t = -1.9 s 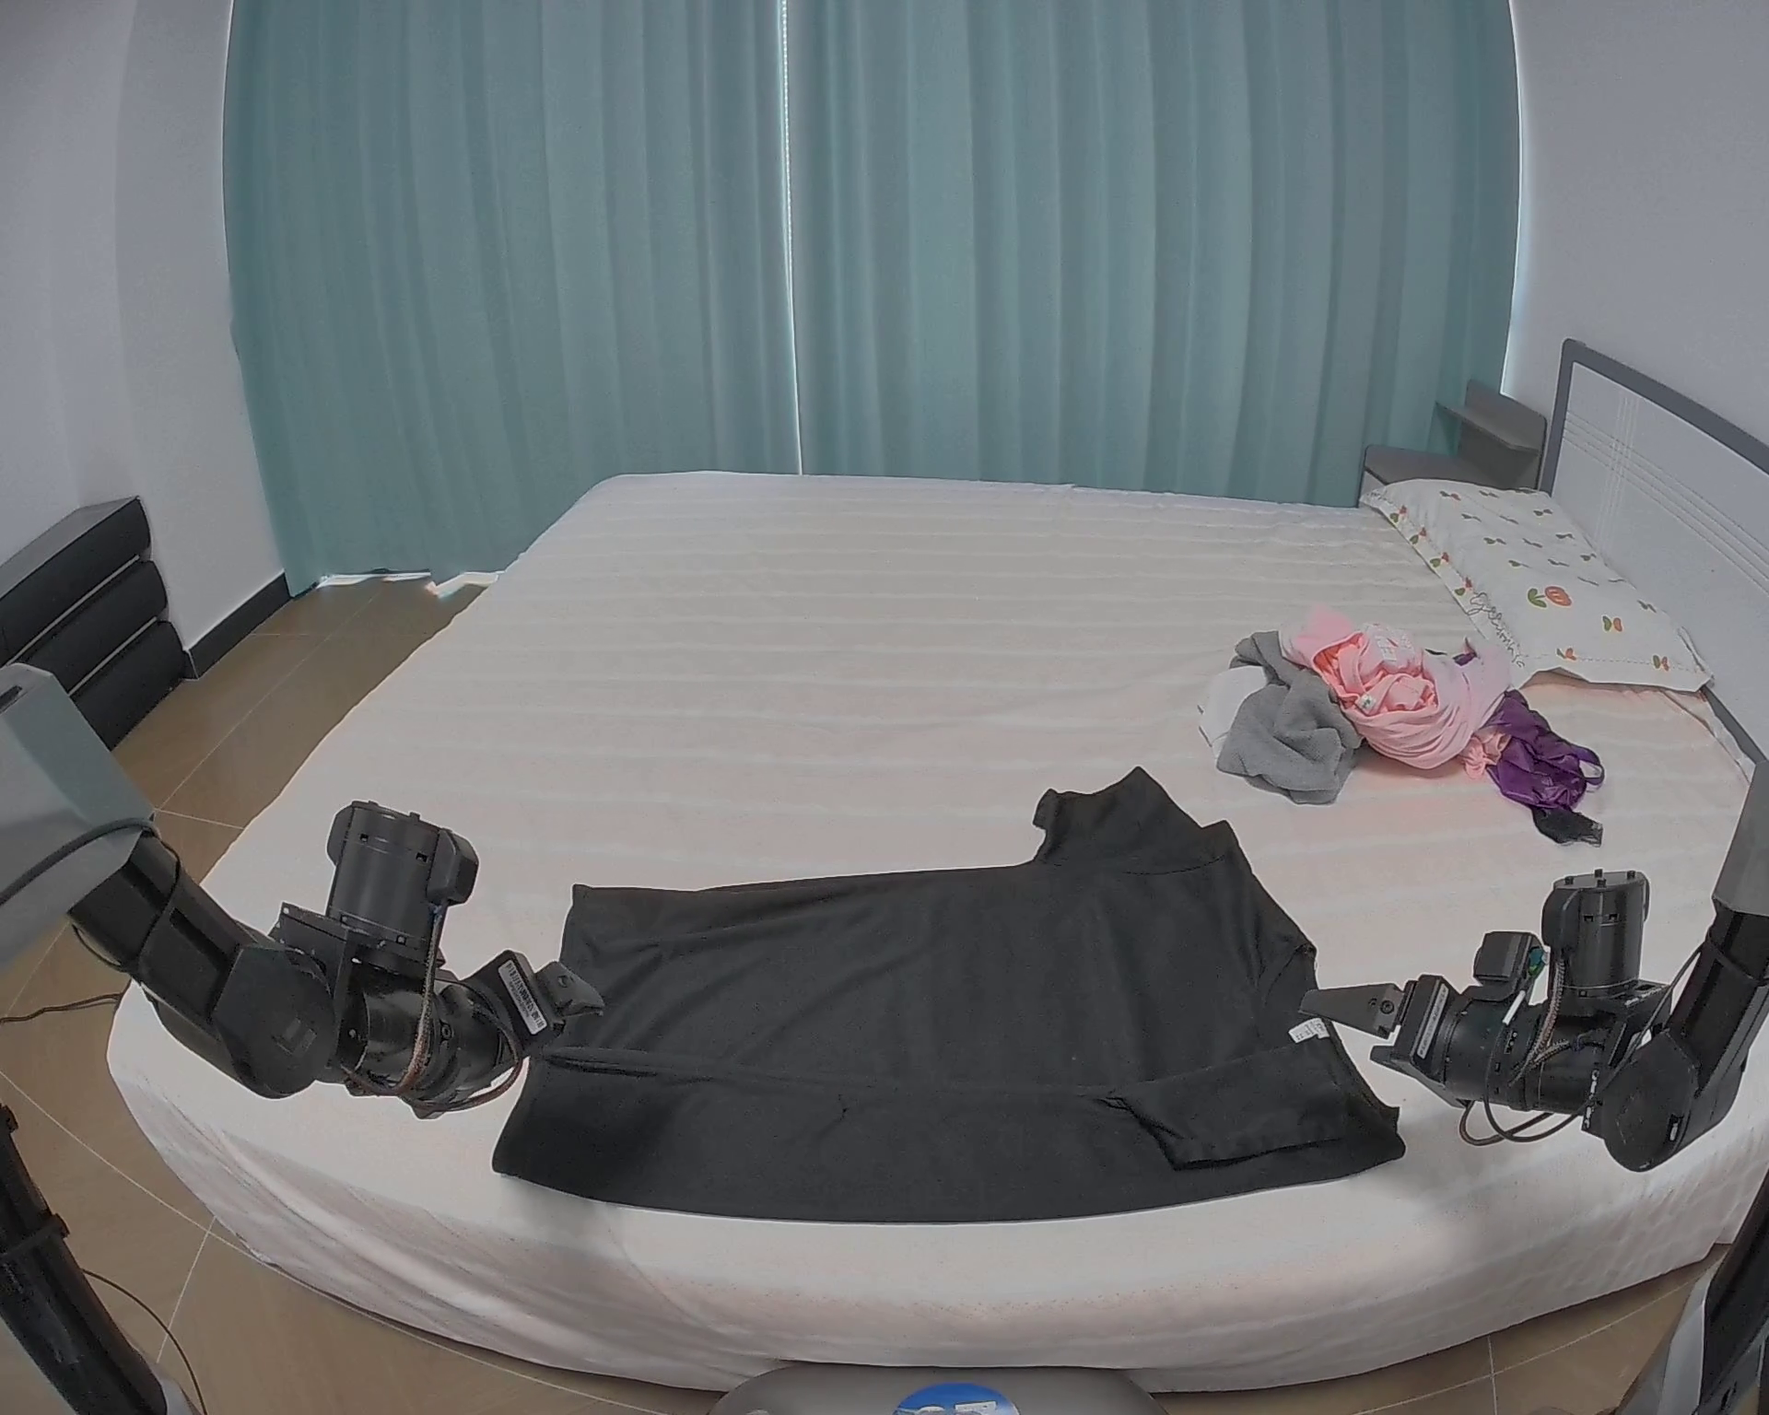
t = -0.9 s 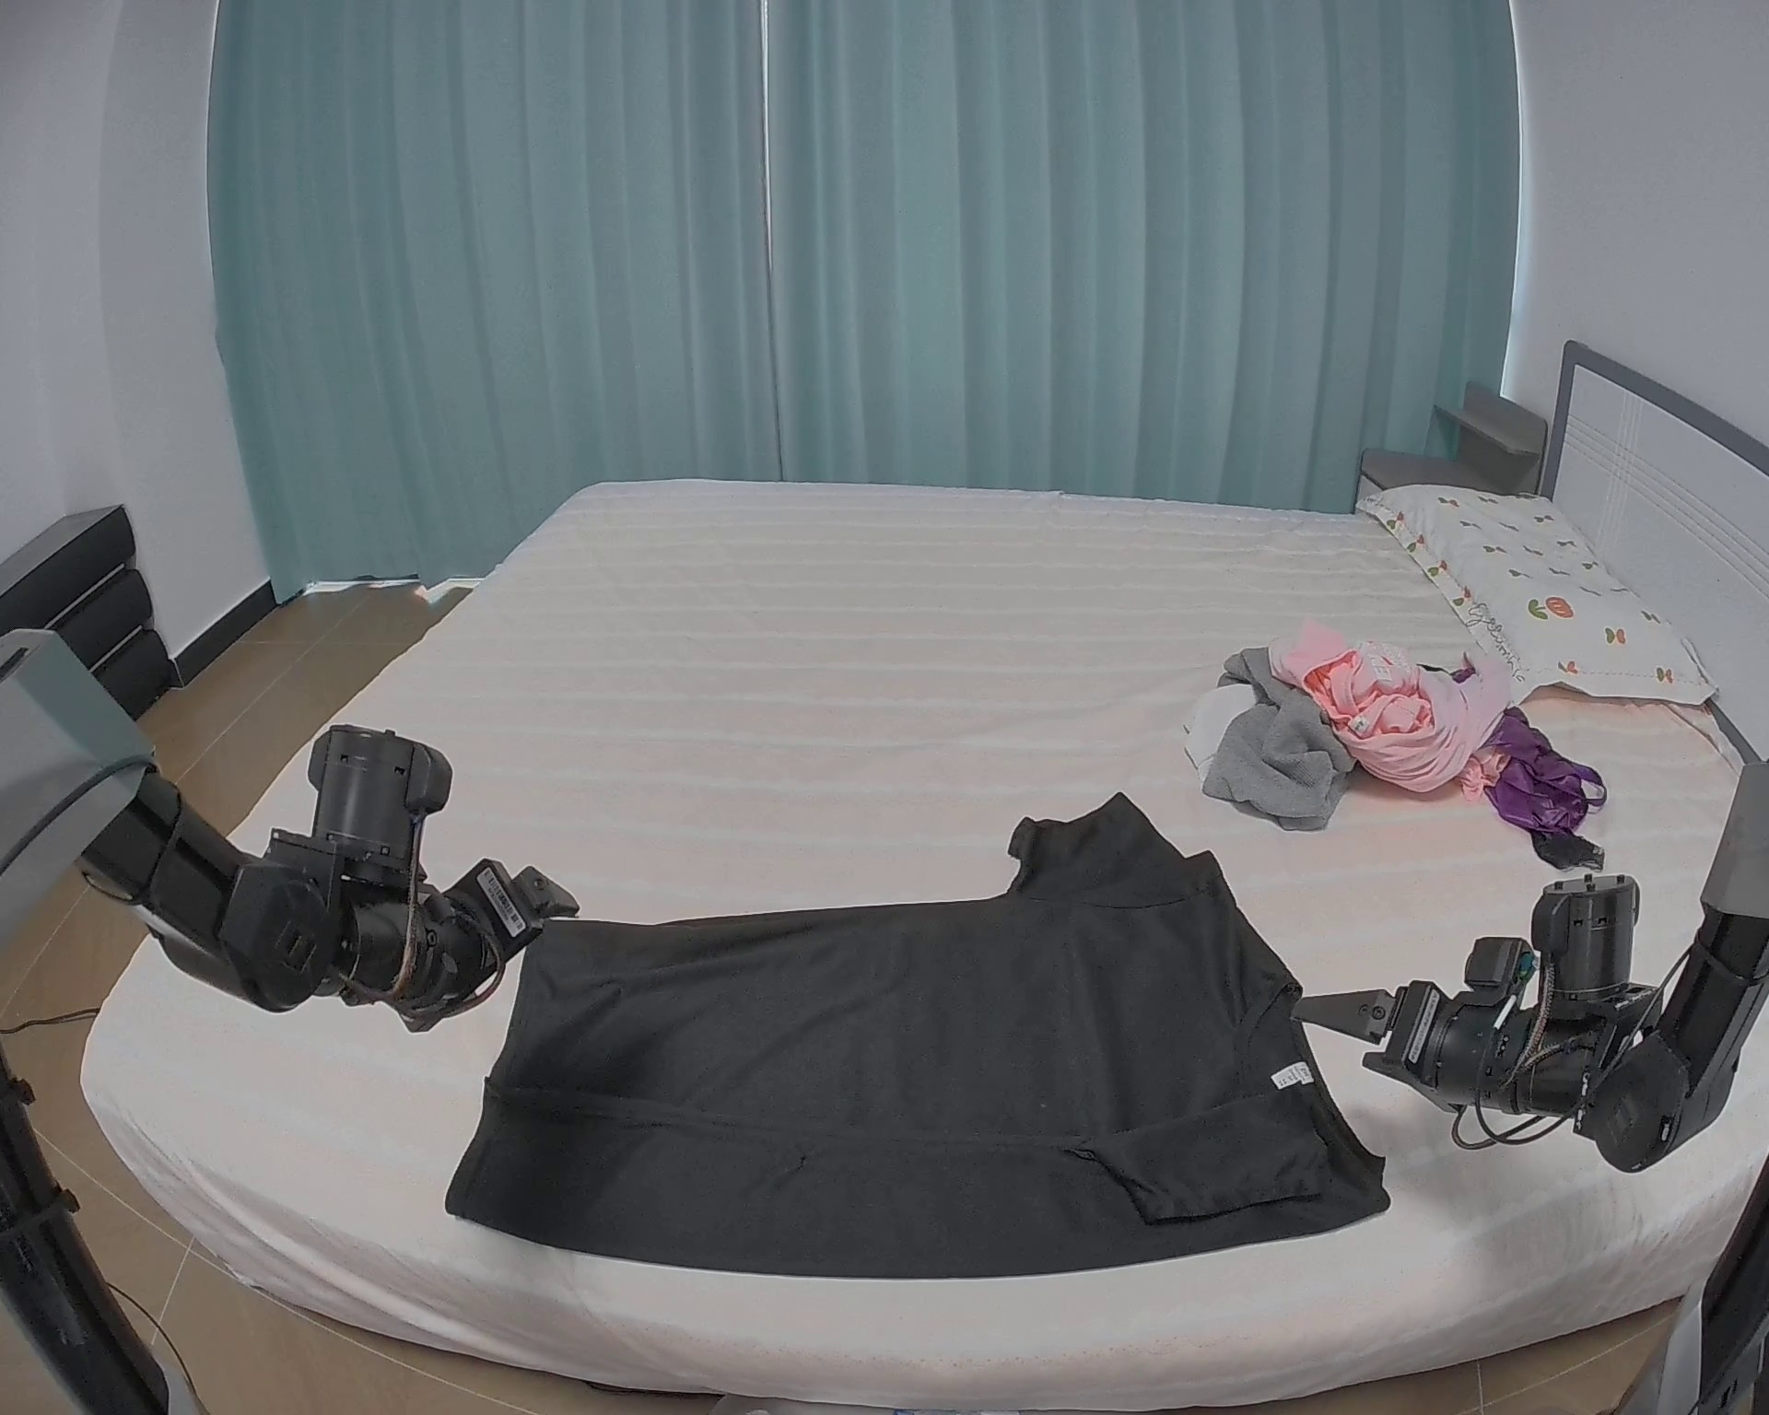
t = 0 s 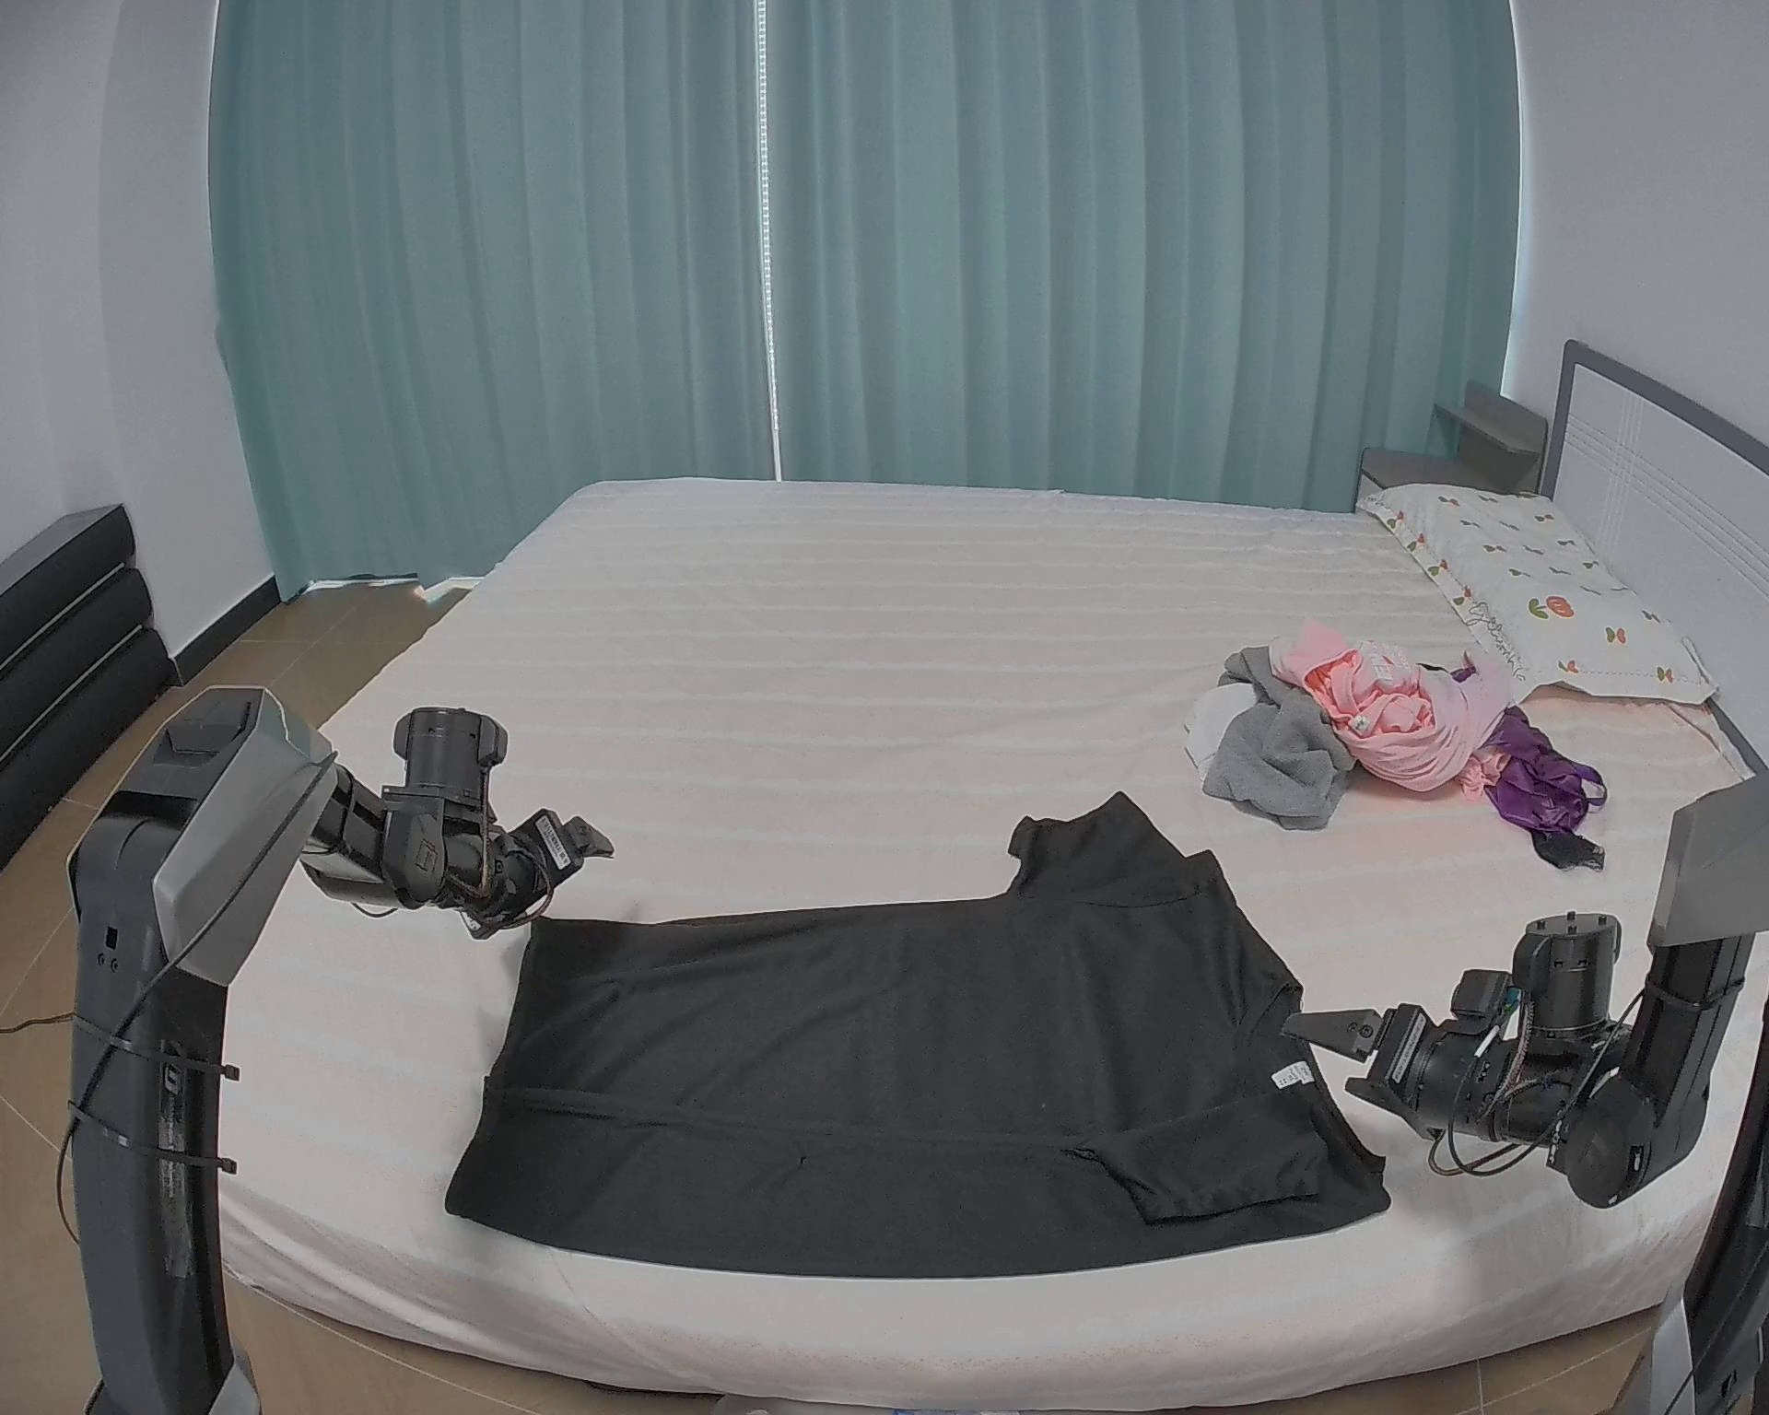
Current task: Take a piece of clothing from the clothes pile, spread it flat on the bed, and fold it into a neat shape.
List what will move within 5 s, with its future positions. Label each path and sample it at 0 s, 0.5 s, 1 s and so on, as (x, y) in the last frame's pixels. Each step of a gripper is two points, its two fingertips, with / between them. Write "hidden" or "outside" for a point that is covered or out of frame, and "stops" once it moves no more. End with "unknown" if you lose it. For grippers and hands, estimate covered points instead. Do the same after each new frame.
robot's left gripper: (526, 909)/(608, 850) (529, 924)/(606, 866) (550, 904)/(554, 900) (539, 877)/(544, 873) (533, 873)/(537, 869) (531, 860)/(535, 856) (529, 862)/(534, 858) (528, 871)/(532, 866) (528, 875)/(533, 871) (526, 870)/(531, 866) (509, 852)/(514, 847)
robot's right gripper: (1290, 1026)/(1350, 1083) (1283, 1042)/(1345, 1098) (1283, 1038)/(1344, 1094) (1281, 1023)/(1341, 1078) (1252, 970)/(1318, 1024) (1207, 895)/(1280, 954) (1179, 850)/(1252, 908) (1170, 830)/(1244, 886) (1187, 846)/(1229, 879) (1223, 856)/(1227, 859) (1245, 841)/(1248, 844)

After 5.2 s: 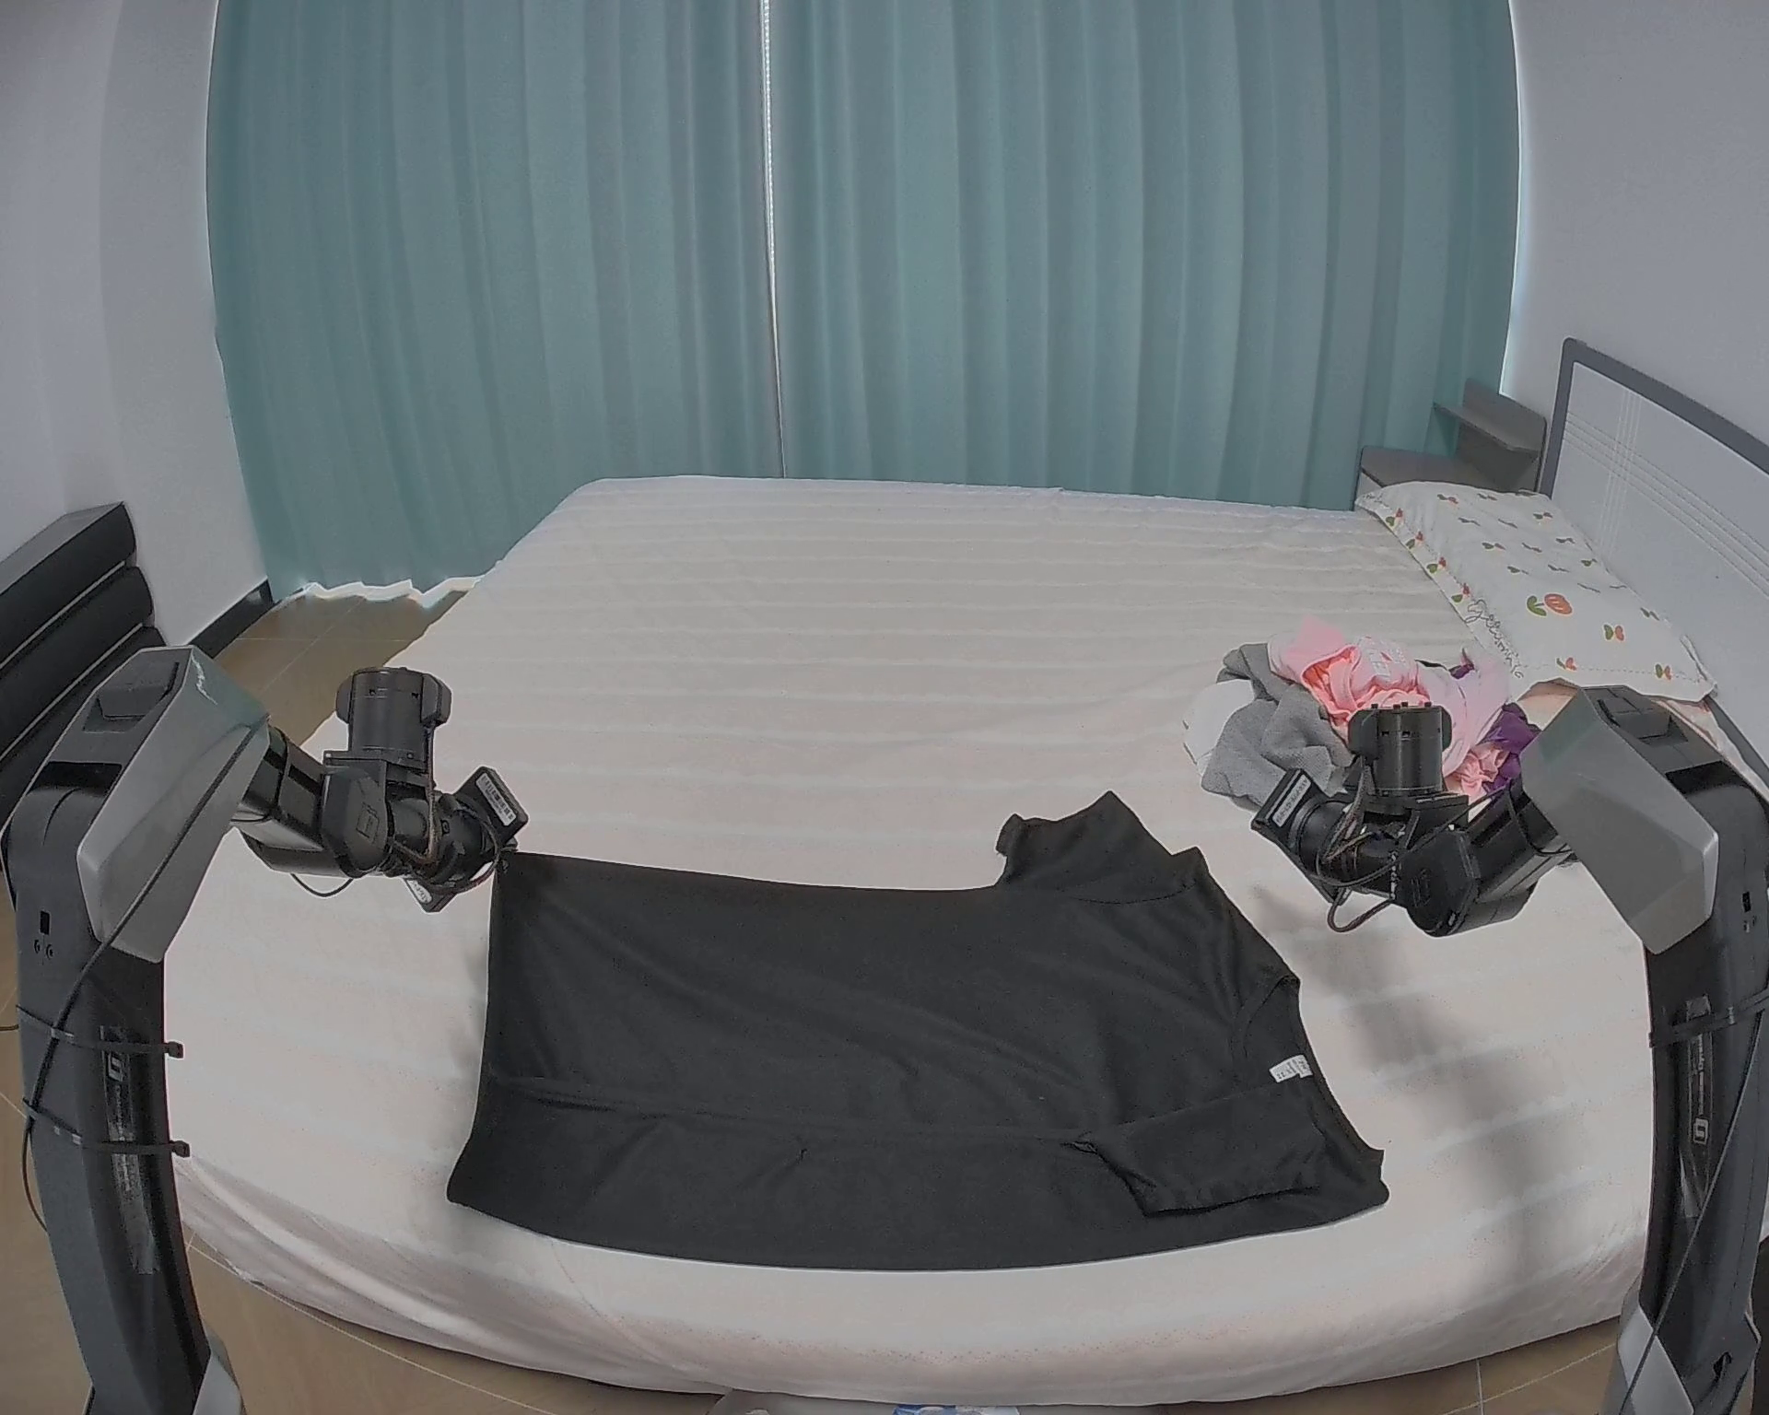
black T-shirt: (909, 1053) (907, 1053) (909, 1055) (910, 1056) (912, 1056) (910, 1053) (907, 1047) (908, 1053) (909, 1060) (912, 1086) (919, 1109)
robot's left gripper: (504, 846)/(509, 842) (497, 836)/(502, 832) (502, 841)/(506, 837) (509, 844)/(513, 840) (513, 845)/(518, 840) (508, 834)/(513, 829) (503, 827)/(508, 822) (501, 829)/(505, 825) (497, 859)/(502, 855) (483, 905)/(488, 901) (478, 979)/(483, 976)
robot's right gripper: (1259, 826)/(1262, 830) (1252, 835)/(1256, 839) (1181, 832)/(1238, 880) (1159, 841)/(1222, 888) (1208, 866)/(1212, 869) (1235, 852)/(1239, 854) (1276, 826)/(1279, 829) (1294, 818)/(1298, 822) (1300, 851)/(1304, 855) (1329, 910)/(1332, 914) (1326, 1000)/(1330, 1003)

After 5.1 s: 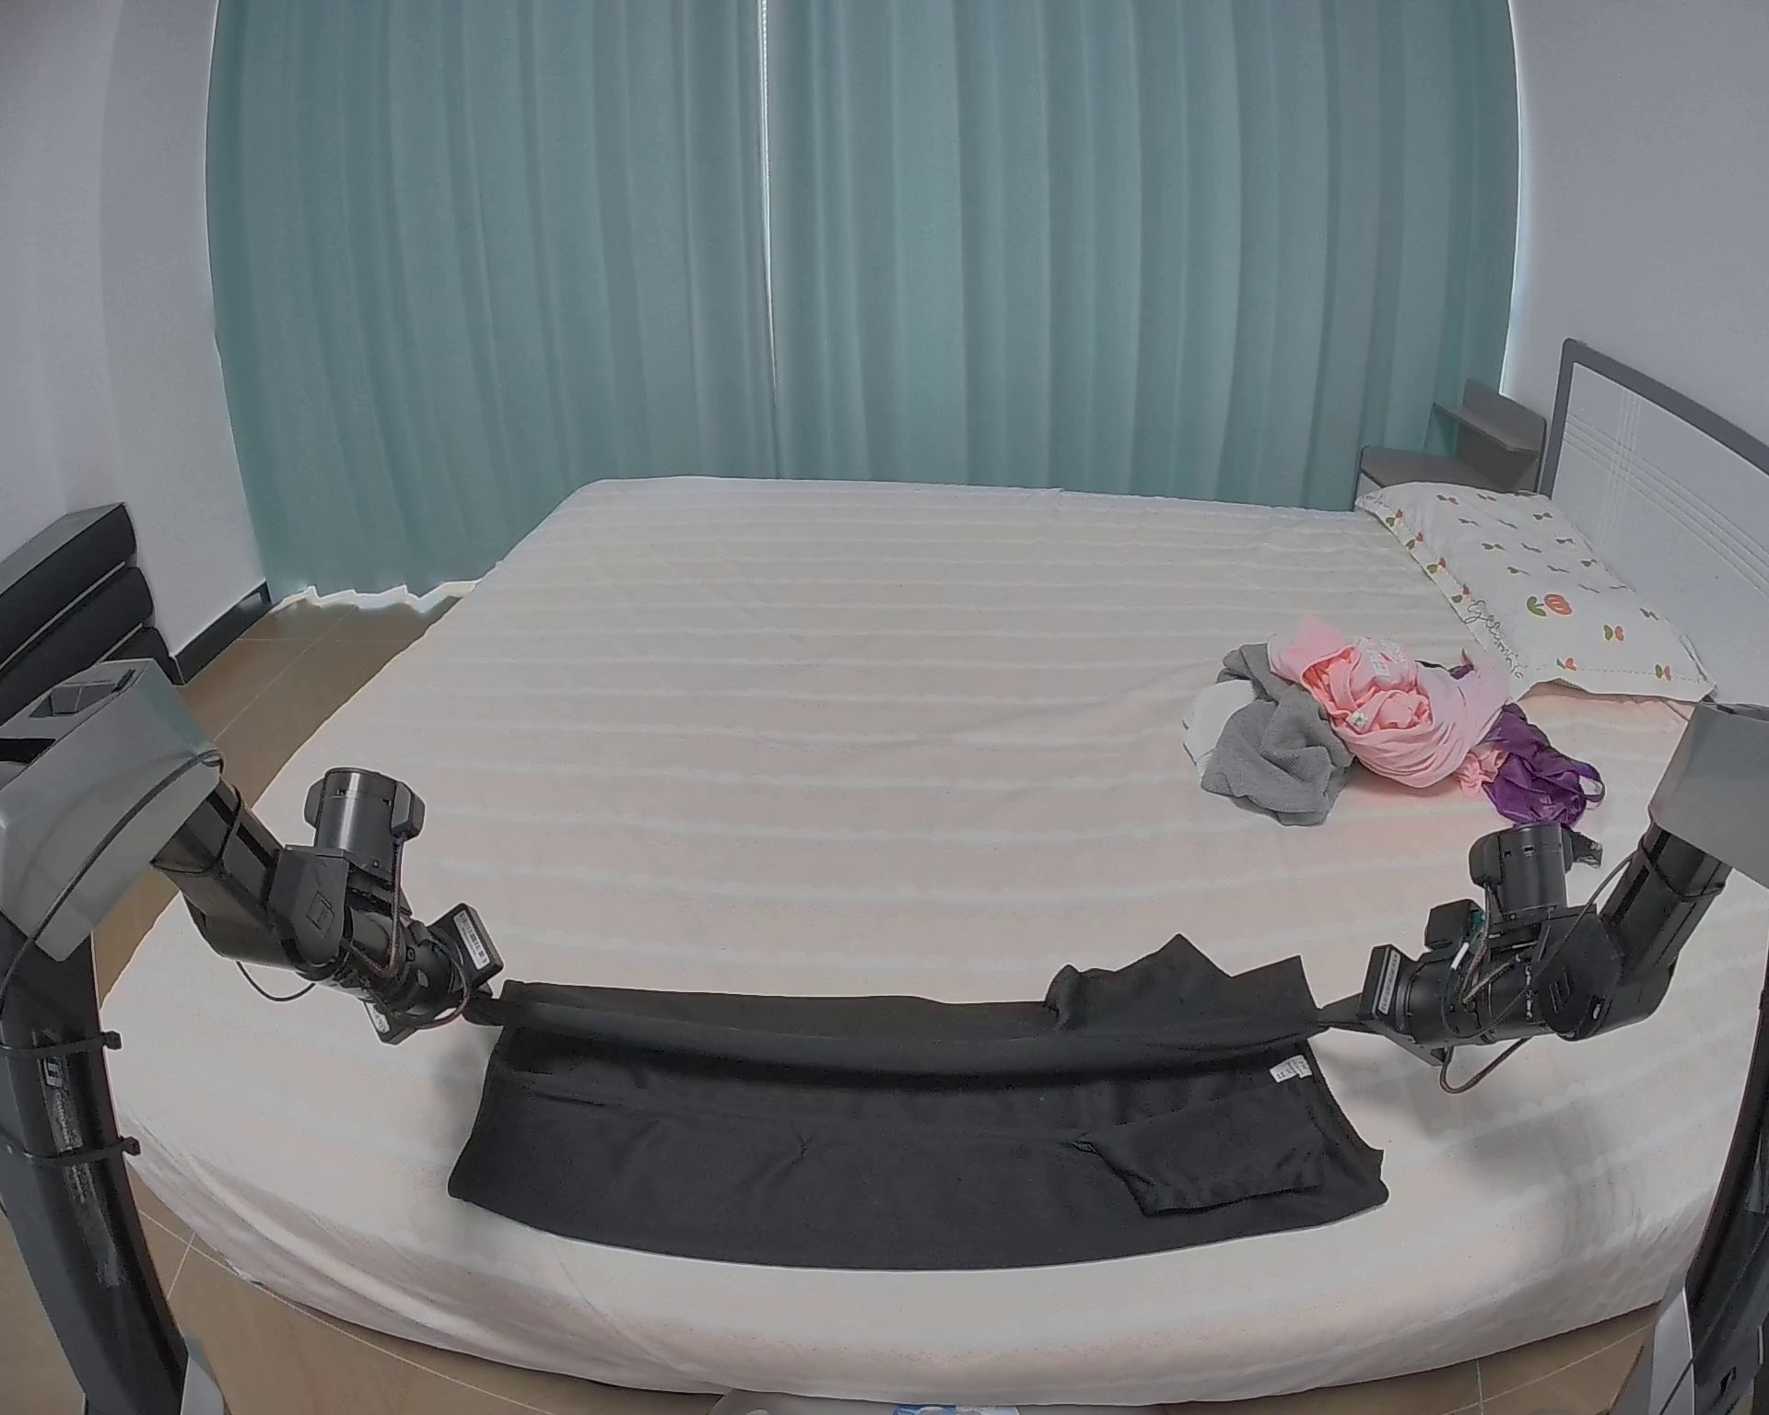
robot's left gripper: (479, 993)/(484, 990) (477, 1048)/(490, 1041) (446, 1028)/(536, 968) (476, 995)/(559, 930) (506, 978)/(511, 975) (481, 963)/(485, 959) (487, 969)/(491, 965) (500, 981)/(511, 972) (490, 1011)/(567, 955) (501, 976)/(506, 972) (499, 965)/(504, 962)
robot's right gripper: (1325, 1017)/(1329, 1019) (1322, 1054)/(1326, 1056) (1287, 980)/(1355, 1035) (1272, 962)/(1338, 1020) (1279, 959)/(1347, 1018) (1265, 945)/(1334, 1004) (1262, 964)/(1306, 999) (1295, 975)/(1299, 979) (1296, 976)/(1300, 980) (1299, 971)/(1303, 974) (1312, 965)/(1316, 969)

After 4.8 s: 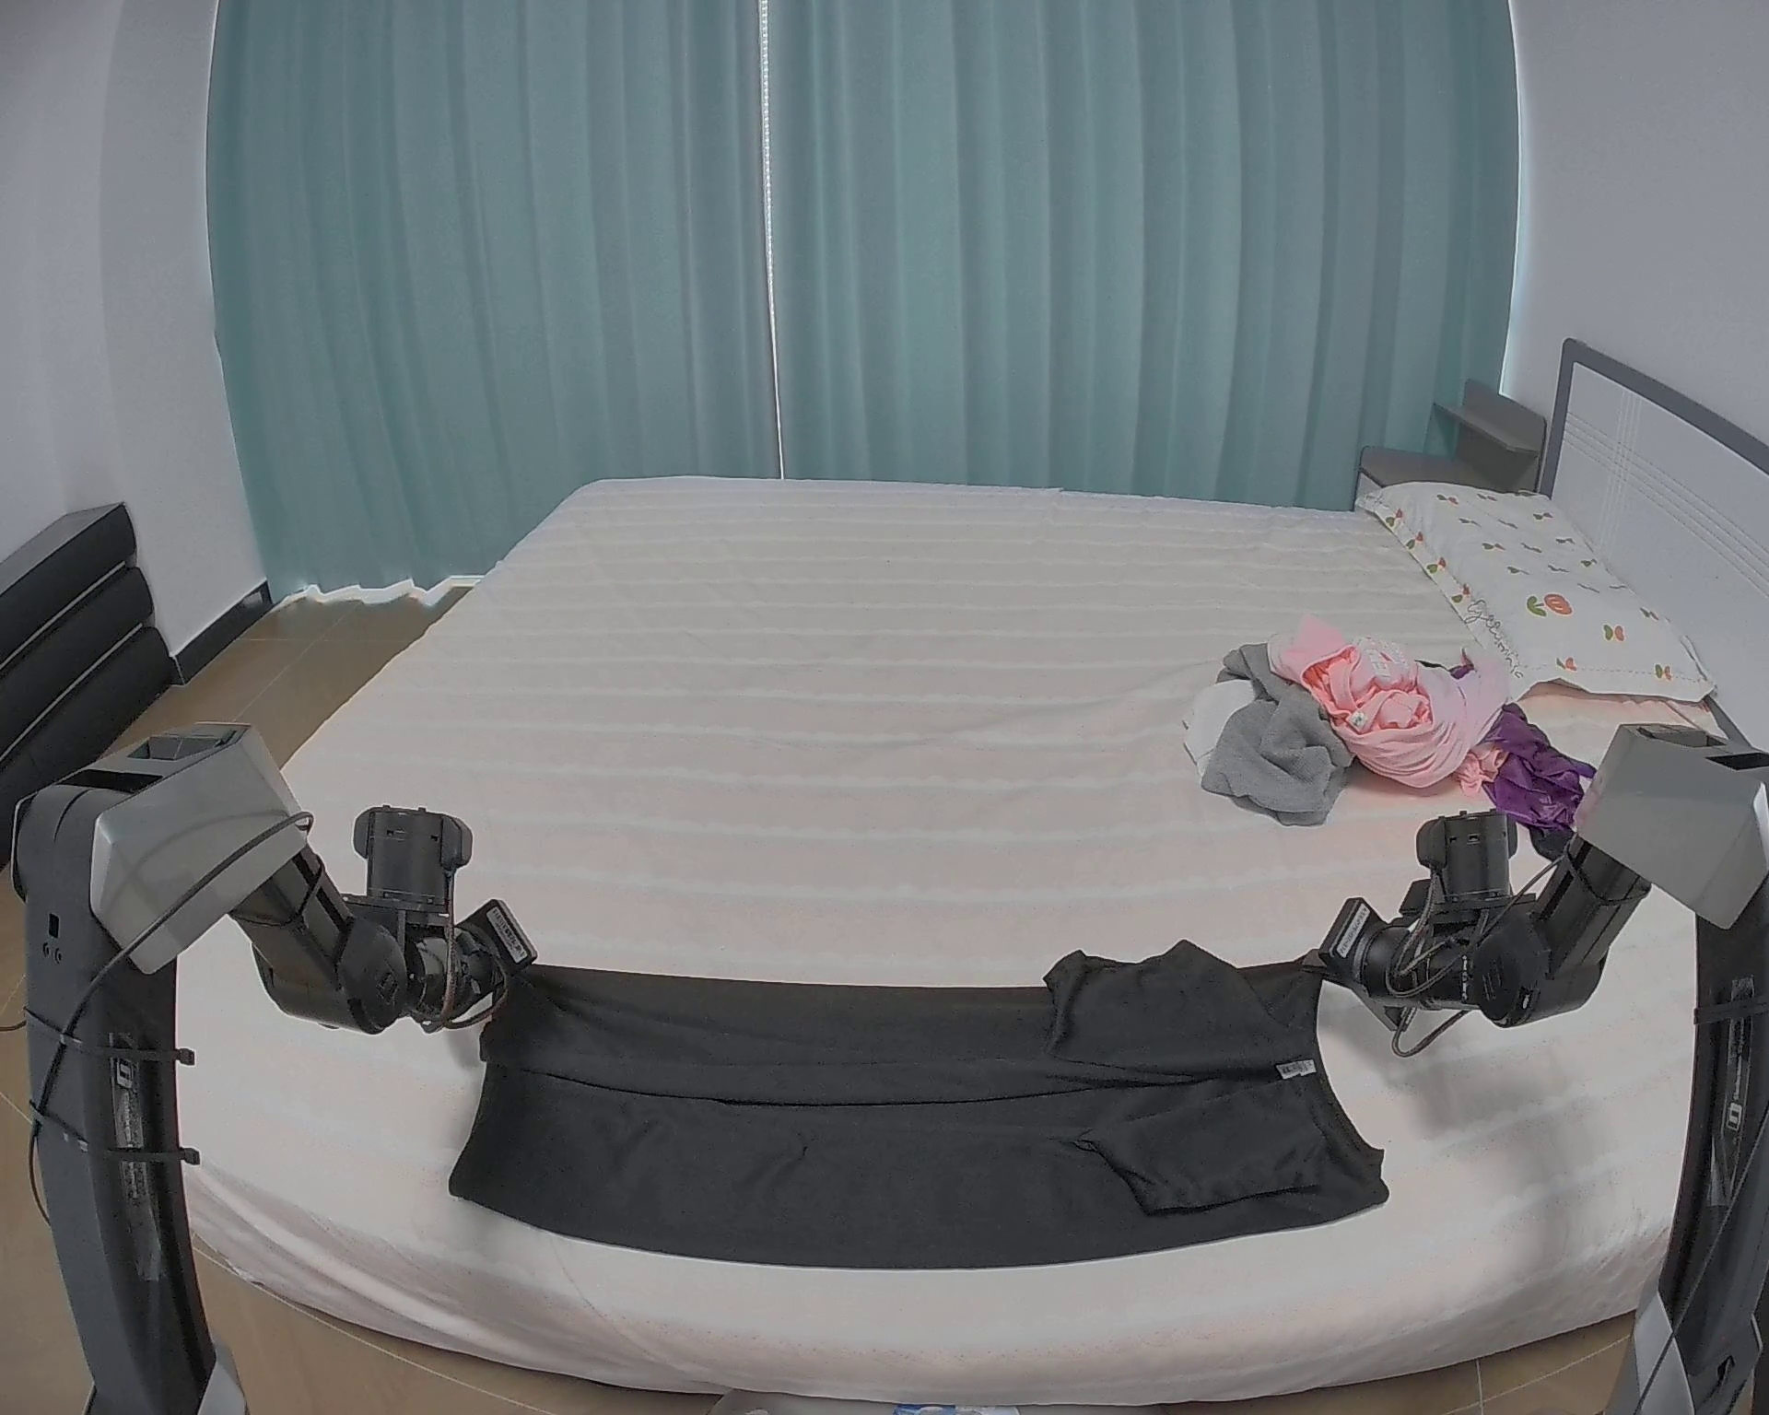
robot's left gripper: (496, 962)/(501, 959) (496, 975)/(513, 962) (443, 1032)/(527, 965) (457, 1057)/(547, 993) (479, 1023)/(484, 1020) (471, 1005)/(476, 1002) (471, 1002)/(476, 999) (465, 982)/(470, 978) (467, 926)/(471, 922) (459, 865)/(463, 860) (465, 864)/(470, 860)
robot's right gripper: (1312, 964)/(1316, 968) (1304, 965)/(1318, 978) (1289, 933)/(1354, 1007) (1299, 943)/(1363, 1021) (1271, 963)/(1344, 1038) (1251, 1006)/(1332, 1076) (1272, 1042)/(1284, 1052) (1288, 1006)/(1292, 1010) (1301, 927)/(1305, 931) (1317, 867)/(1321, 872) (1279, 874)/(1294, 890)

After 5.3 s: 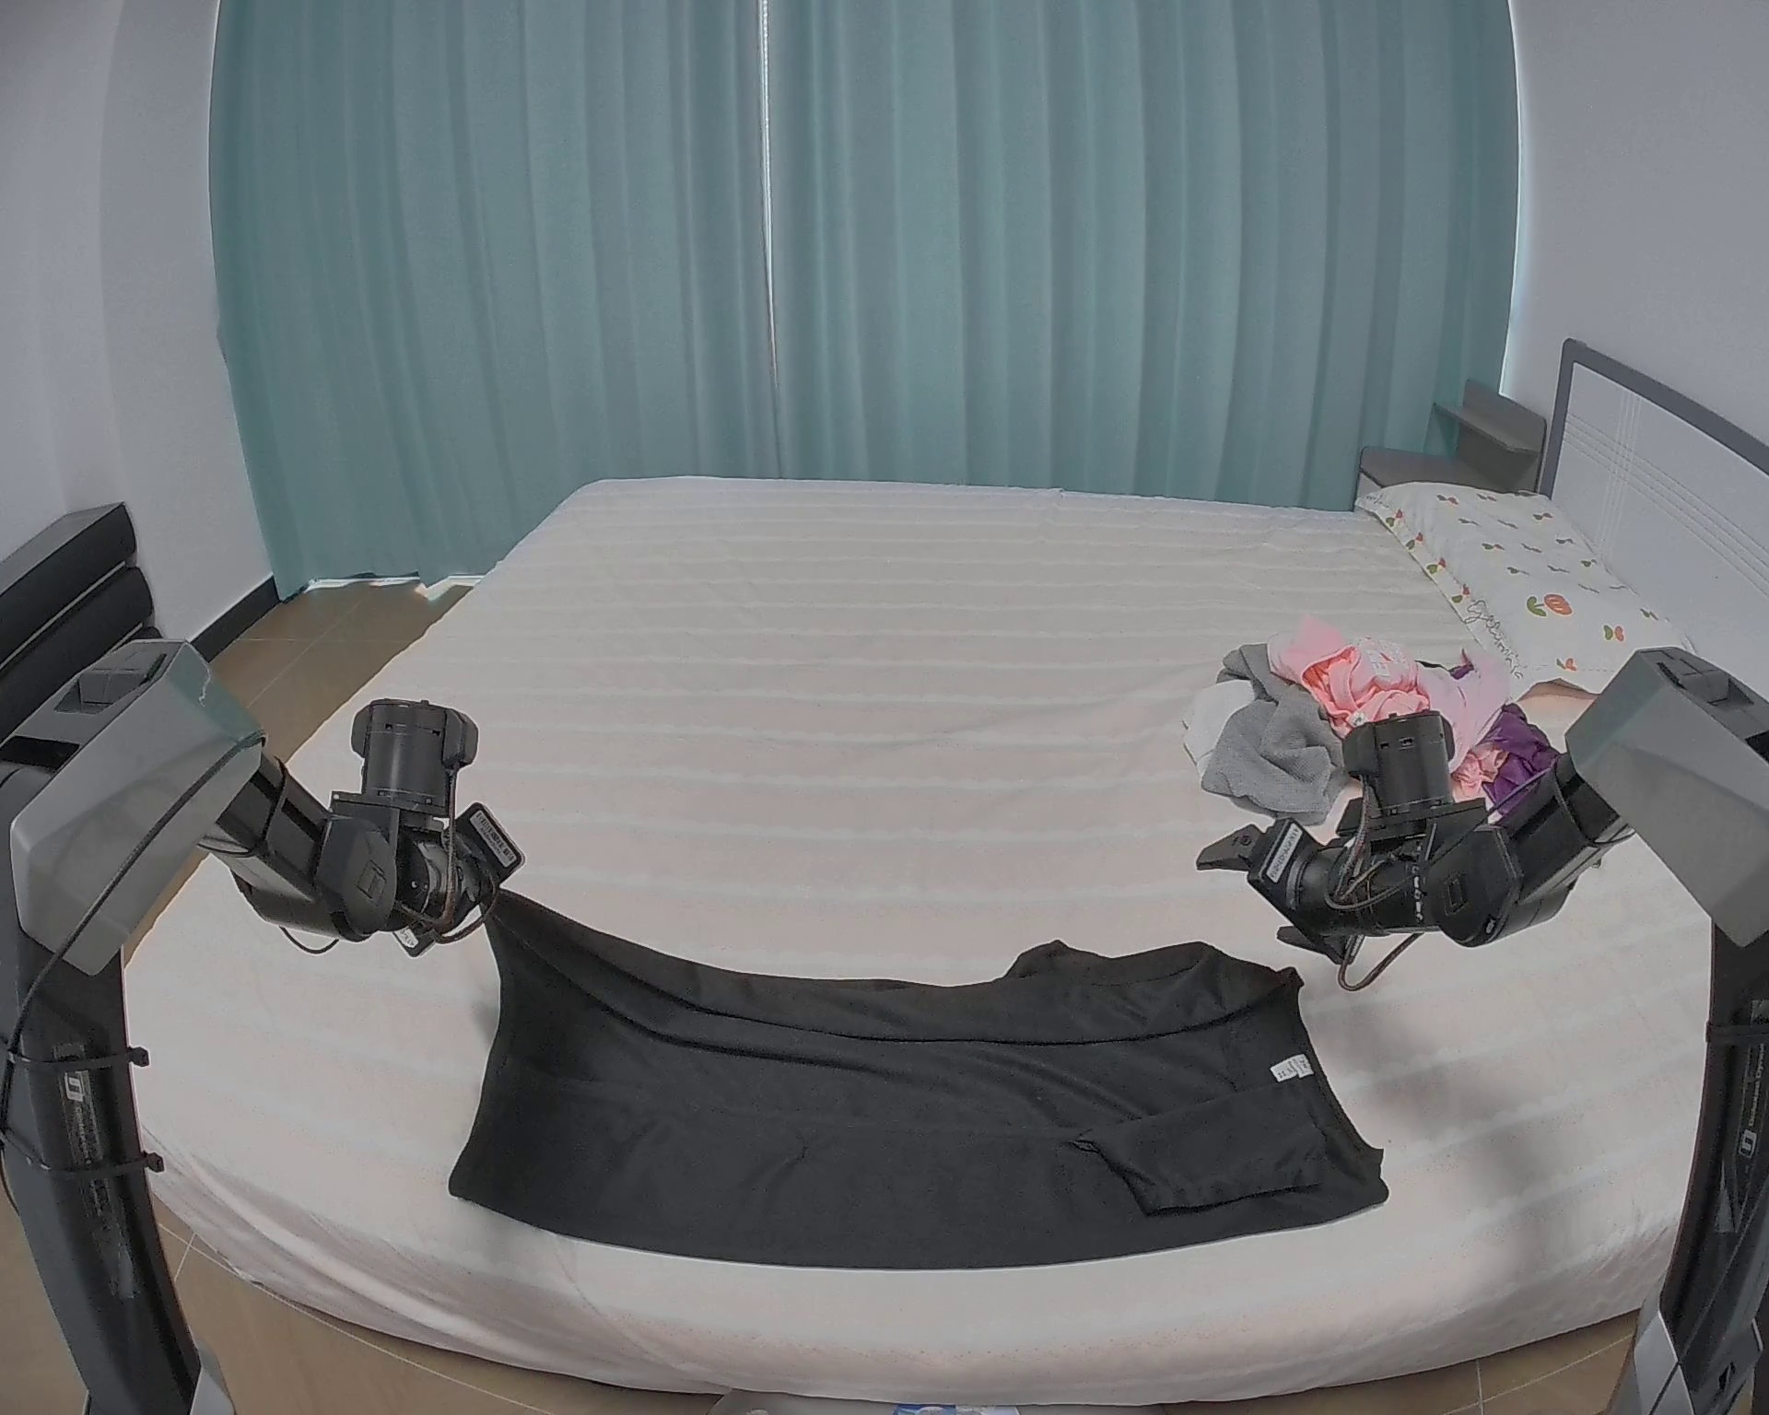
black T-shirt: (904, 1100) (907, 1103) (910, 1105) (912, 1097) (911, 1076) (911, 1054) (914, 1065) (917, 1091) (920, 1118) stops
robot's left gripper: (472, 880)/(477, 875) (475, 906)/(479, 901) (474, 912)/(478, 908) (468, 909)/(473, 905) (462, 875)/(467, 871) (470, 832)/(475, 828) (484, 873)/(488, 869) (480, 919)/(484, 915) (473, 1005)/(478, 1002) (471, 1055)/(477, 1053) (430, 1049)/(532, 994)
robot's right gripper: (1206, 864)/(1283, 933) (1164, 892)/(1247, 945) (1201, 932)/(1205, 935) (1222, 905)/(1227, 908) (1288, 875)/(1292, 879) (1301, 822)/(1305, 826) (1296, 849)/(1299, 853) (1315, 917)/(1319, 921) (1322, 1000)/(1327, 1002) (1329, 1056)/(1334, 1057) (1289, 1005)/(1370, 1045)

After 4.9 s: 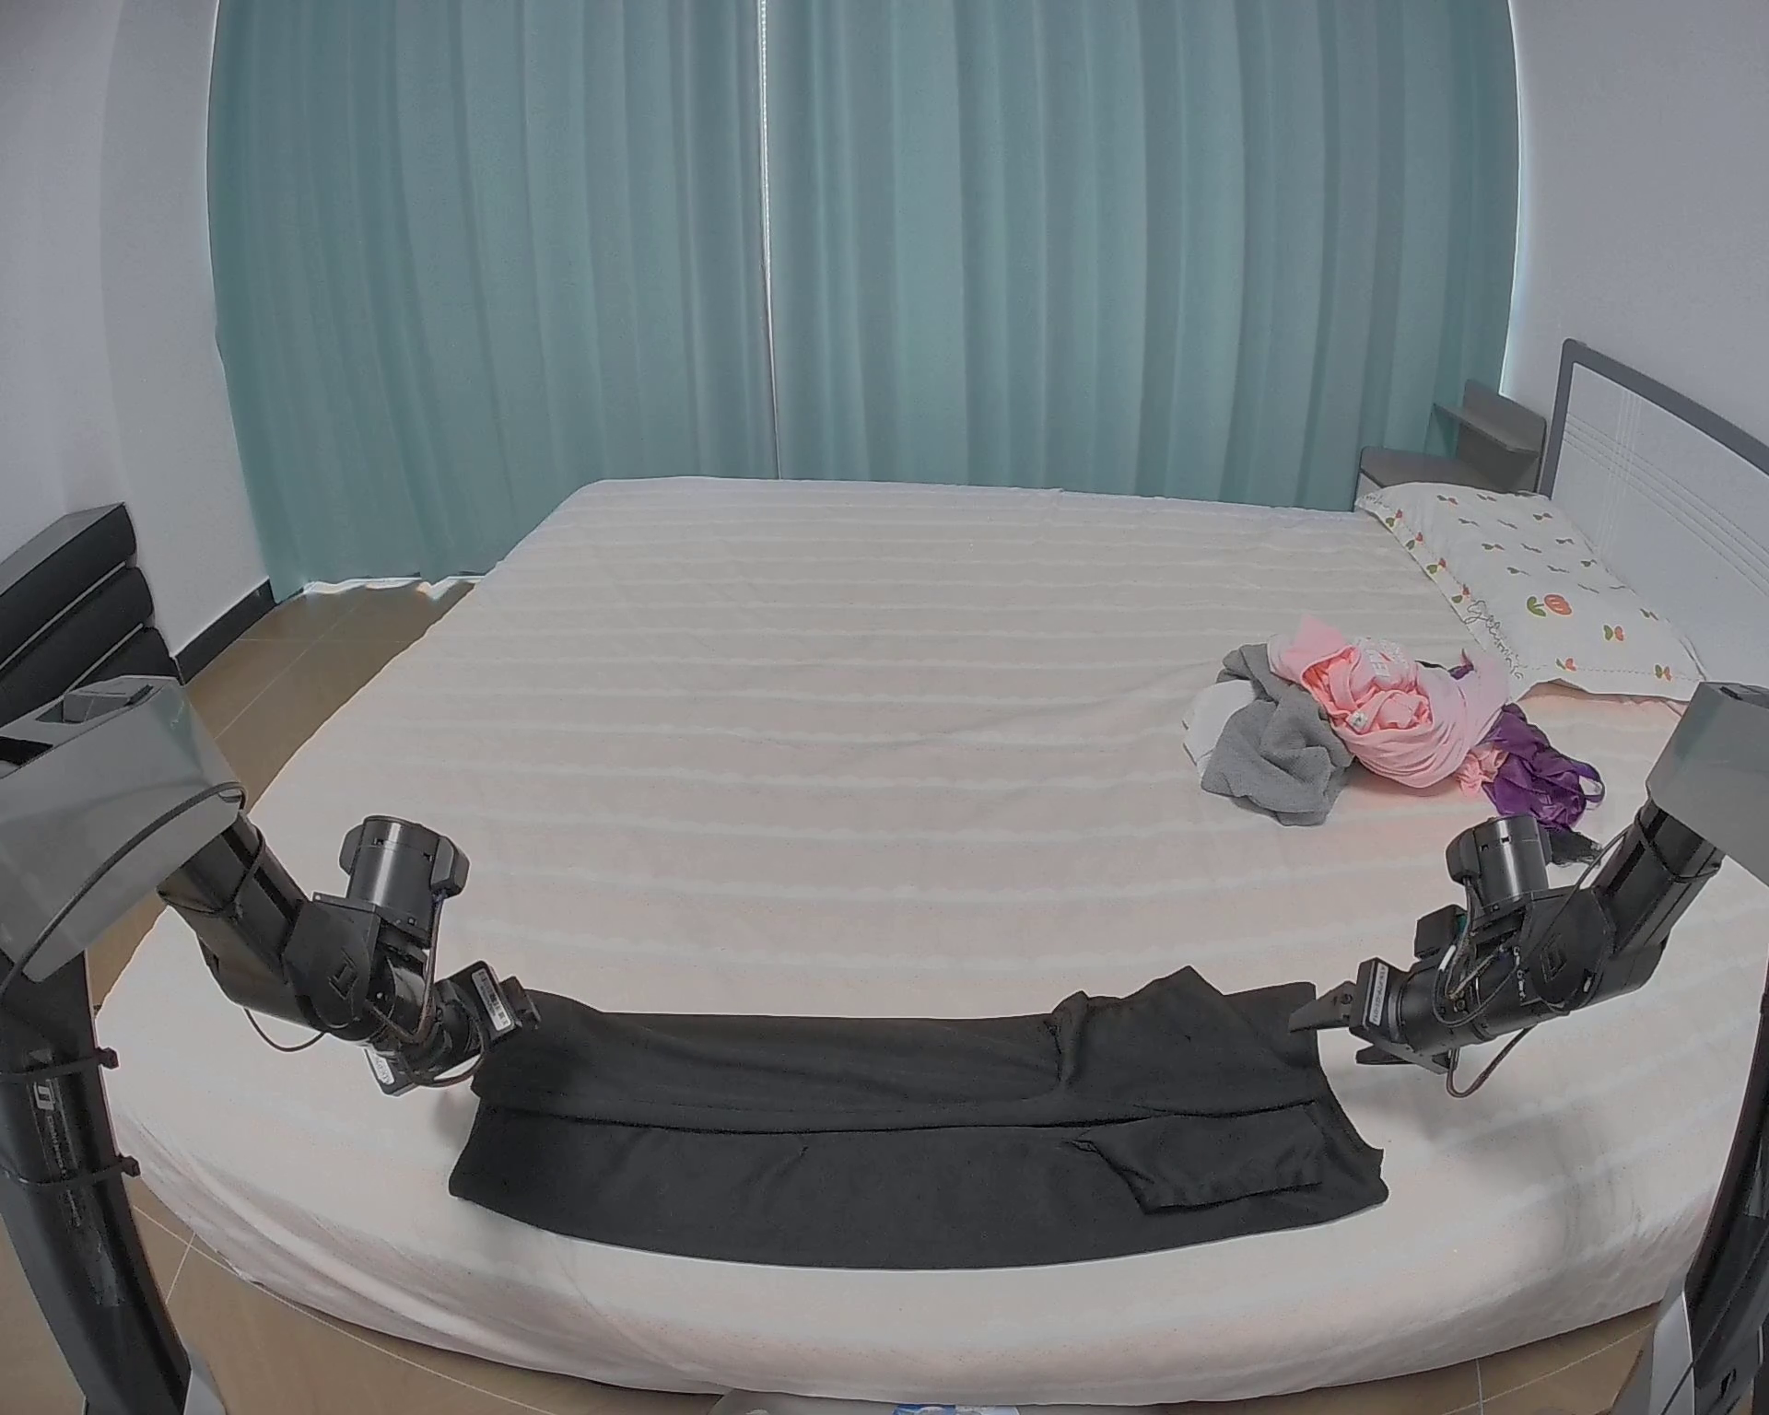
robot's left gripper: (429, 1070)/(529, 1019) (467, 1010)/(555, 956) (505, 992)/(510, 988) (493, 983)/(498, 980) (494, 988)/(499, 984) (466, 1008)/(533, 958) (434, 1039)/(526, 970) (431, 1058)/(533, 1012) (473, 1078)/(576, 1049) (481, 1097)/(588, 1077) (528, 1100)/(558, 1094)
robot's right gripper: (1296, 1028)/(1361, 1057) (1285, 955)/(1357, 1008) (1281, 963)/(1353, 1016) (1272, 971)/(1320, 1008) (1317, 977)/(1320, 980) (1297, 960)/(1348, 1008) (1311, 957)/(1373, 1027) (1312, 983)/(1365, 1059) (1307, 997)/(1361, 1073) stops

